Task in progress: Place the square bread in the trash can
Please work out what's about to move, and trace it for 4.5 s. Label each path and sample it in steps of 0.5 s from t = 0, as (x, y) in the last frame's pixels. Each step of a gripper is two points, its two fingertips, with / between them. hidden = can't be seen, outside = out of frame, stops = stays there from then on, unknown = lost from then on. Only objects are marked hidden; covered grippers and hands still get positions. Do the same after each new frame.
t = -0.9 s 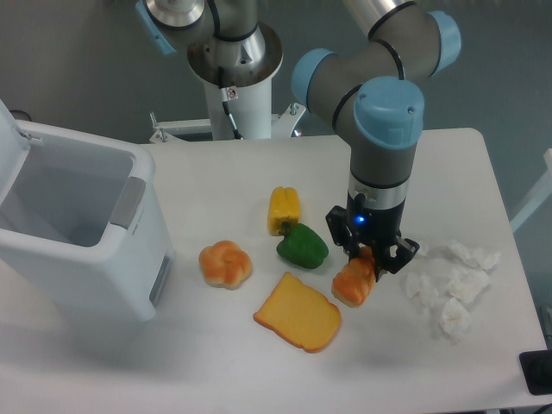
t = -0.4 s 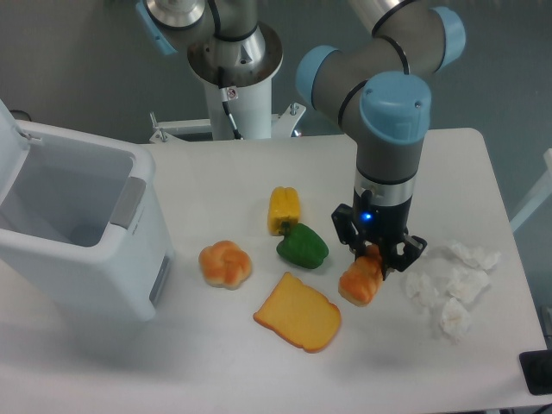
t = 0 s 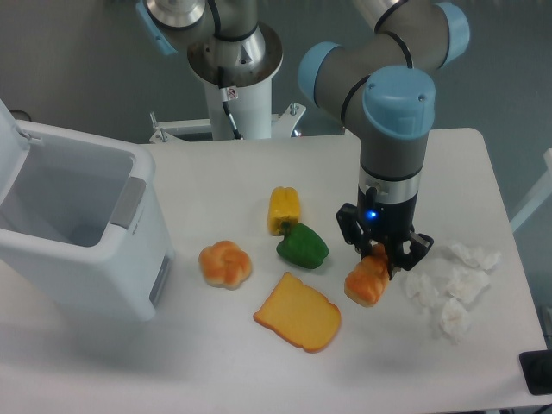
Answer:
orange-topped square bread loaf: (368, 278) (358, 270) (285, 250) (178, 222) (90, 202) (74, 234) (86, 260) hidden hidden hidden
gripper: (396, 279)/(370, 266) (387, 271)/(362, 259) (311, 251)/(285, 239) (212, 219)/(186, 207) (103, 202)/(81, 187) (88, 197)/(49, 168) (98, 200)/(58, 171) (204, 211)/(150, 191) (328, 239)/(273, 219) (383, 262)/(338, 233)

